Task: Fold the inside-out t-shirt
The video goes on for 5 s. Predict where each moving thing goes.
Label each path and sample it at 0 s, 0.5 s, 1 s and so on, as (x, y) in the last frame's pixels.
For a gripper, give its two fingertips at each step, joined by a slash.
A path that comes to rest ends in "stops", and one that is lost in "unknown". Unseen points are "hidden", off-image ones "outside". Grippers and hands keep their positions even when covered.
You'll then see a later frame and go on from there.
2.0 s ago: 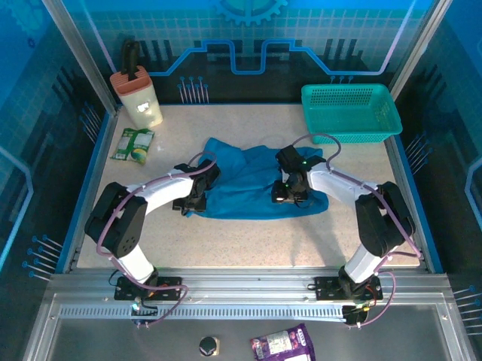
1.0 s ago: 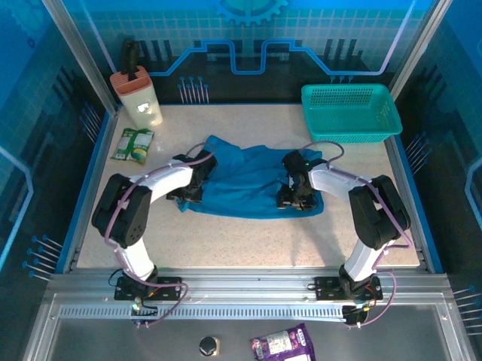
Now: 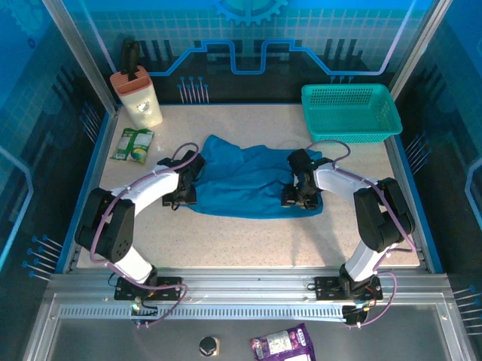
blue t-shirt: (255, 181) (255, 181) (255, 181) (255, 181) (255, 181) (258, 163) (243, 137) (254, 114) (275, 100) (236, 109) (261, 123)
robot's left gripper: (170, 202)/(186, 201) (170, 204)/(175, 203) (177, 196)/(177, 196) (178, 197)/(178, 197) (178, 197)/(178, 197) (170, 171)/(171, 171) (160, 111)/(160, 111) (137, 51)/(137, 51) (140, 35)/(140, 35) (138, 57)/(138, 57) (111, 66)/(111, 66)
robot's right gripper: (286, 205)/(301, 206) (287, 204)/(301, 205) (280, 188)/(291, 188) (270, 183)/(281, 183) (275, 184)/(276, 184) (285, 149)/(286, 149) (357, 66)/(358, 66) (345, 68)/(345, 68) (372, 45)/(373, 45) (372, 54)/(373, 54) (411, 61)/(412, 61)

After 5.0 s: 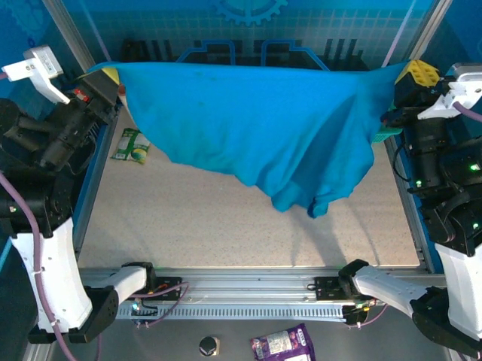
blue t-shirt: (261, 123) (241, 148) (224, 77) (245, 107) (245, 144) (238, 168) (237, 173) (237, 173) (242, 177) (246, 180) (246, 180)
robot's left gripper: (111, 66)/(111, 66) (136, 68)/(136, 68) (132, 30)/(132, 30) (145, 70)/(145, 70) (159, 171)/(159, 171) (150, 198)/(152, 195) (150, 200)/(155, 194) (164, 214)/(169, 207) (158, 212)/(163, 205) (158, 200)/(162, 193) (171, 189)/(175, 184)
robot's right gripper: (411, 62)/(412, 62) (346, 42)/(347, 42) (309, 9)/(310, 9) (309, 65)/(309, 65) (295, 176)/(296, 176) (280, 221)/(285, 219) (282, 214)/(295, 213) (292, 203)/(307, 207) (281, 208)/(301, 216) (297, 224)/(321, 238) (285, 194)/(308, 203)

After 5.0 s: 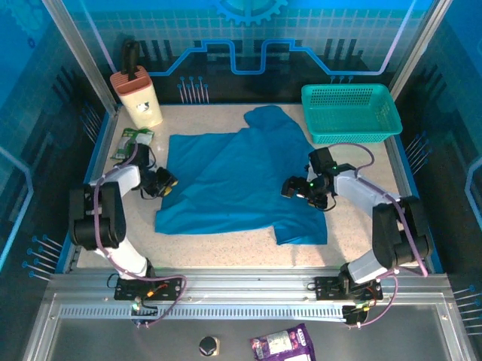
robot's left gripper: (171, 189)/(175, 183) (166, 174)/(170, 169) (166, 171)/(170, 165) (196, 175)/(201, 171) (198, 173)/(203, 169) (190, 177)/(196, 173) (169, 180)/(174, 176) (167, 155)/(171, 152) (173, 141)/(178, 139) (173, 145)/(179, 143) (174, 145)/(174, 145)
robot's right gripper: (285, 194)/(308, 203) (299, 193)/(319, 204) (281, 207)/(298, 209) (266, 233)/(282, 230) (270, 258)/(287, 253) (267, 237)/(285, 235) (288, 234)/(307, 240) (301, 223)/(321, 229) (297, 207)/(318, 213) (295, 200)/(315, 205) (283, 156)/(302, 159)

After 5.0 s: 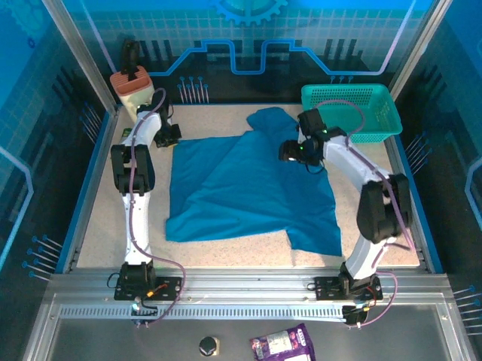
blue t-shirt: (253, 184) (252, 183) (246, 178) (241, 175) (240, 176) (241, 177) (245, 182) (246, 183) (246, 183) (247, 181) (243, 178)
robot's left gripper: (174, 145)/(174, 145) (171, 142)/(172, 142) (159, 136)/(159, 136) (152, 130)/(152, 130) (158, 131)/(158, 130) (160, 130)/(160, 130) (161, 130)/(161, 130) (159, 141)/(167, 138) (161, 175)/(169, 172) (165, 174)/(165, 174) (158, 160)/(159, 160)
robot's right gripper: (284, 157)/(303, 160) (272, 135)/(289, 137) (275, 140)/(292, 143) (275, 140)/(292, 143) (272, 151)/(291, 152) (281, 206)/(301, 207) (307, 218)/(328, 221) (303, 204)/(324, 207) (288, 211)/(307, 213) (296, 211)/(316, 213) (302, 205)/(322, 209)

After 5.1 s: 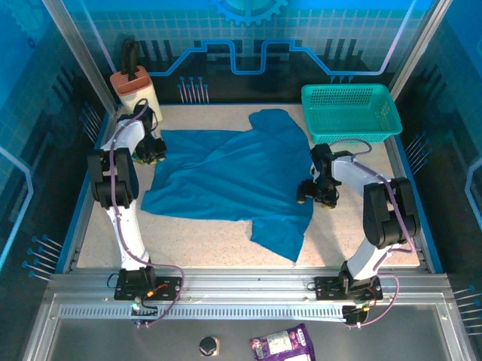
blue t-shirt: (240, 178) (240, 178) (240, 178) (240, 178) (240, 178) (240, 178) (240, 163) (240, 138) (242, 121) (248, 118) (255, 115)
robot's left gripper: (156, 162)/(160, 160) (137, 196)/(146, 189) (144, 212)/(149, 203) (142, 214)/(146, 208) (143, 211)/(143, 211) (143, 206)/(143, 206) (137, 173)/(137, 172) (142, 115)/(142, 115) (102, 50)/(102, 50) (94, 39)/(94, 39) (120, 68)/(120, 67)
robot's right gripper: (302, 202)/(321, 206) (300, 195)/(319, 199) (299, 199)/(318, 204) (291, 206)/(311, 211) (288, 247)/(305, 248) (291, 259)/(298, 259) (302, 183)/(303, 183) (387, 50)/(388, 50) (373, 53)/(374, 53) (394, 44)/(395, 44) (431, 23)/(432, 24)

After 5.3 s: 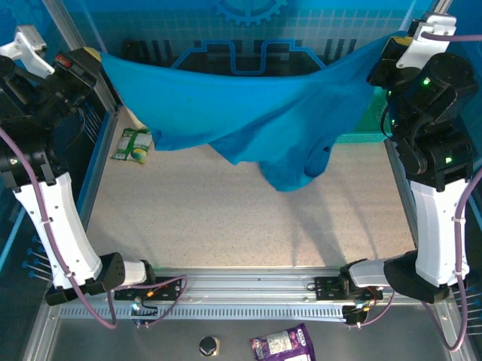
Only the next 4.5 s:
blue t-shirt: (258, 114) (258, 129) (250, 117) (232, 69) (236, 85) (237, 159) (238, 167) (234, 178) stops
robot's left gripper: (94, 53)/(94, 52) (85, 68)/(85, 68) (109, 54)/(110, 53) (105, 17)/(105, 17) (126, 88)/(126, 88) (154, 188)/(154, 188) (145, 209)/(145, 209) (136, 218)/(140, 209) (159, 203)/(164, 196) (164, 200)/(169, 194)
robot's right gripper: (398, 38)/(399, 38) (464, 59)/(465, 59) (375, 21)/(376, 21) outside (330, 73)/(331, 73) (303, 191)/(304, 191) (311, 228)/(312, 228) (307, 236)/(322, 241) (265, 236)/(283, 233) (253, 248)/(272, 241)

